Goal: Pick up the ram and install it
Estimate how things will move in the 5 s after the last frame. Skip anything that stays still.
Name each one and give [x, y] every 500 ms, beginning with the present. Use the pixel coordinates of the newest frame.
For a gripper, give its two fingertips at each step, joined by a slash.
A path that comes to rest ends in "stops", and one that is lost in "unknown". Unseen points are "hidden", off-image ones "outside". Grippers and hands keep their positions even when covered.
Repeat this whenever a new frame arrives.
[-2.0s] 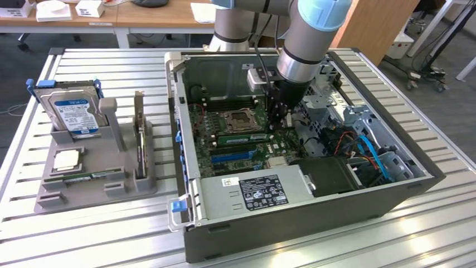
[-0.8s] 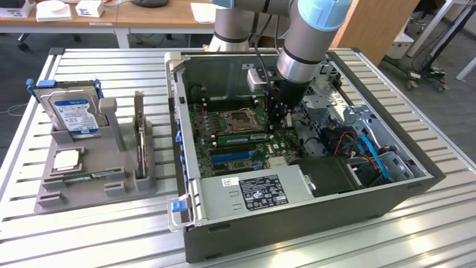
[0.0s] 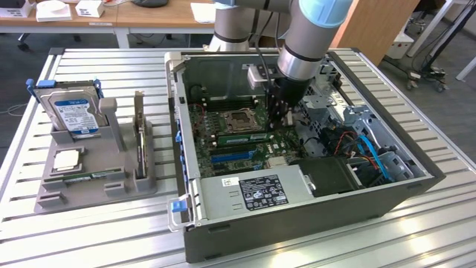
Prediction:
gripper: [269, 130]/[269, 130] [270, 129]/[270, 129] [270, 127]/[270, 127] [271, 126]/[271, 126] [271, 126]/[271, 126] [268, 126]/[268, 126] [260, 127]/[260, 127] [252, 128]/[252, 128] [245, 129]/[245, 129] [239, 129]/[239, 129] [236, 130]/[236, 130]

